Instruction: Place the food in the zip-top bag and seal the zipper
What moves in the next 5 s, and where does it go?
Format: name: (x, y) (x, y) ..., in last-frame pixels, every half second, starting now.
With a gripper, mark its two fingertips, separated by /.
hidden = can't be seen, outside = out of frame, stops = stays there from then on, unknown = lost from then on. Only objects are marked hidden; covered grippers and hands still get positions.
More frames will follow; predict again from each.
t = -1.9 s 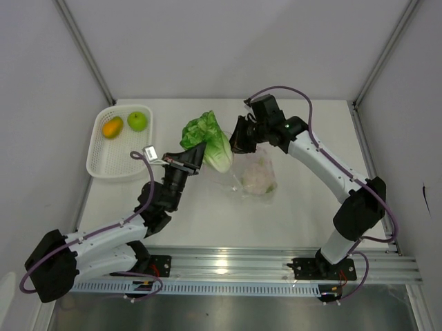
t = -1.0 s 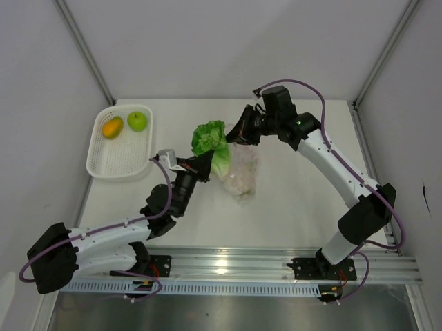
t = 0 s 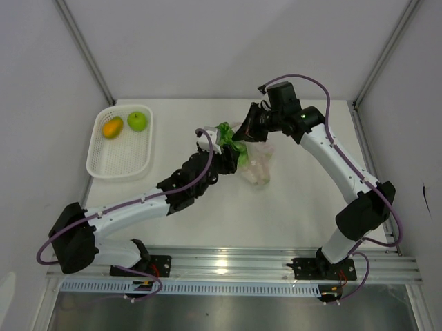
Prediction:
green lettuce: (231, 143) (231, 145) (203, 148) (216, 147) (222, 156) (224, 157) (226, 158) (235, 160) (246, 162) (236, 163) (222, 164)
clear zip-top bag: (251, 156) (254, 153) (236, 161) (254, 163) (259, 174) (250, 163) (251, 160) (259, 165) (270, 173) (255, 174) (236, 176)
white cauliflower: (256, 171) (263, 166) (232, 180) (260, 178) (263, 189) (254, 177) (261, 170) (274, 176) (289, 186) (264, 192) (241, 196)
robot's left gripper: (223, 149)/(239, 152) (231, 158)/(231, 158) (204, 161)/(204, 161) (218, 156)/(218, 156) (229, 168)/(229, 168) (235, 160)/(235, 160) (236, 161)/(236, 161) (214, 167)/(214, 167) (244, 172)/(246, 173) (240, 173)/(247, 177) (199, 169)/(219, 179)
robot's right gripper: (232, 138)/(232, 138) (228, 138)/(228, 138) (228, 138)/(228, 138) (223, 139)/(223, 139) (226, 141)/(226, 141) (227, 147)/(227, 147) (220, 140)/(220, 140) (216, 148)/(216, 148) (213, 148)/(213, 148) (217, 147)/(217, 147) (222, 154)/(222, 154)

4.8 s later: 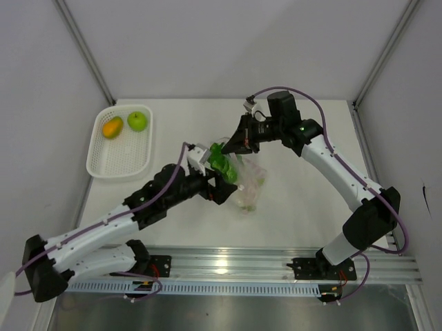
green lettuce: (225, 164) (217, 165) (217, 167) (219, 168) (218, 170) (231, 168) (241, 162) (242, 160) (242, 157) (248, 155) (237, 146)
clear zip-top bag: (242, 176) (227, 176) (228, 179) (230, 181) (234, 183) (235, 179) (245, 170) (248, 168) (248, 162) (252, 156) (238, 147)
white cauliflower: (247, 194) (230, 199) (232, 201) (234, 203) (240, 203) (235, 208) (248, 194) (253, 187) (254, 183) (258, 181) (236, 174)
robot's left gripper: (217, 173)/(236, 185) (184, 172)/(204, 177) (173, 177)/(190, 175) (188, 178)/(203, 176) (200, 179)/(204, 179) (220, 169)/(220, 169) (224, 161)/(224, 161) (230, 163)/(230, 163) (238, 164)/(238, 164) (228, 186)/(228, 186) (218, 151)/(218, 151)
robot's right gripper: (221, 152)/(221, 152) (223, 155)/(223, 155) (224, 157)/(224, 157) (224, 158)/(224, 158) (221, 161)/(221, 161) (237, 155)/(237, 155) (257, 141)/(257, 141) (251, 135)/(251, 135) (254, 125)/(254, 125) (247, 154)/(247, 154) (256, 120)/(256, 120)

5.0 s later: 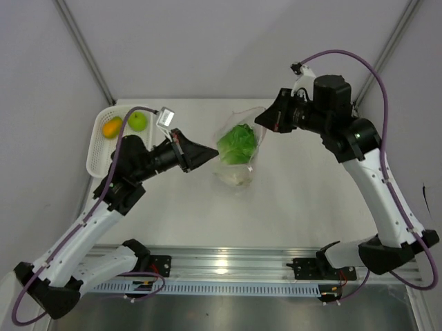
green lettuce: (237, 146) (239, 159) (237, 165) (237, 166) (242, 164) (237, 165) (232, 165) (231, 165) stops
clear zip-top bag: (238, 147) (238, 163) (236, 167) (237, 168) (241, 166) (237, 167) (232, 168) (231, 168) stops
white cauliflower: (236, 174) (237, 187) (233, 192) (233, 193) (239, 191) (238, 192) stops
robot's left gripper: (219, 151)/(219, 151) (224, 163)/(224, 163) (221, 160)/(221, 160) (217, 170)/(217, 170) (206, 157)/(222, 160) (147, 130)/(168, 119) (127, 142)/(138, 123) (129, 137)/(133, 117) (134, 133)/(136, 117) stops
robot's right gripper: (256, 119)/(256, 119) (250, 141)/(250, 141) (254, 142)/(254, 142) (256, 150)/(256, 150) (253, 142)/(253, 142) (248, 141)/(248, 141) (239, 144)/(239, 144) (235, 145)/(235, 145) stops

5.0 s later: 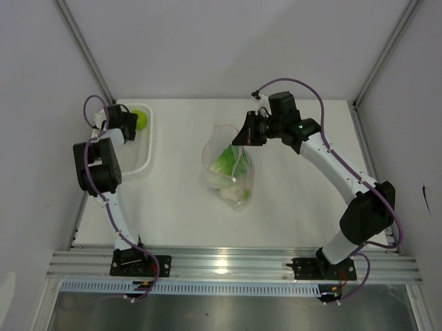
orange-green mango: hidden hidden (116, 116) (120, 122) (124, 127) (133, 134) (133, 134) (133, 135) (133, 136) (135, 136) (134, 139)
green apple: (137, 119) (134, 114) (133, 110) (138, 116) (144, 122) (160, 132) stops
white perforated basket: (120, 139) (123, 134) (127, 130) (128, 136) (130, 142) (134, 149) stops
robot's left gripper: (135, 132)/(136, 118) (137, 125)/(137, 125) (139, 133)/(139, 133) (138, 146)/(138, 146) (129, 171)/(129, 171) (122, 169)/(125, 161) (118, 141)/(129, 124) (122, 144)/(135, 128) (126, 143)/(140, 130) (129, 144)/(140, 133) (129, 146)/(140, 135)

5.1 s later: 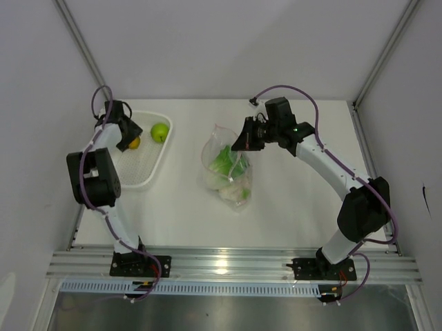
orange-green mango: (133, 140) (181, 126) (219, 130) (219, 142) (220, 166) stops
robot's left gripper: (128, 146)/(139, 135) (170, 124)/(180, 117) (215, 137)/(225, 137) (210, 153)/(223, 150) (197, 148)/(217, 146) (158, 135)/(179, 125) (143, 138)/(159, 122) (147, 139)/(161, 123) (152, 141)/(165, 126) stops
robot's right gripper: (233, 148)/(233, 148) (234, 144)/(234, 144) (233, 144)/(233, 144) (232, 140)/(232, 140) stops

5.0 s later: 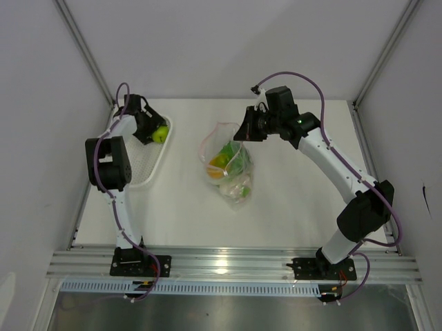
green apple: (160, 134) (157, 139) (146, 131) (191, 136) (214, 140) (216, 148) (217, 150) (215, 151) (213, 151) (214, 150) (218, 151)
robot's left gripper: (154, 140)/(166, 126) (154, 142)/(165, 129) (140, 135)/(151, 120) (187, 135)/(199, 130) (213, 139)/(227, 137) (209, 148)/(225, 143) (199, 147)/(220, 143) (188, 156)/(208, 153) (192, 161)/(198, 160) (194, 160)/(201, 158) (209, 161)/(211, 160)

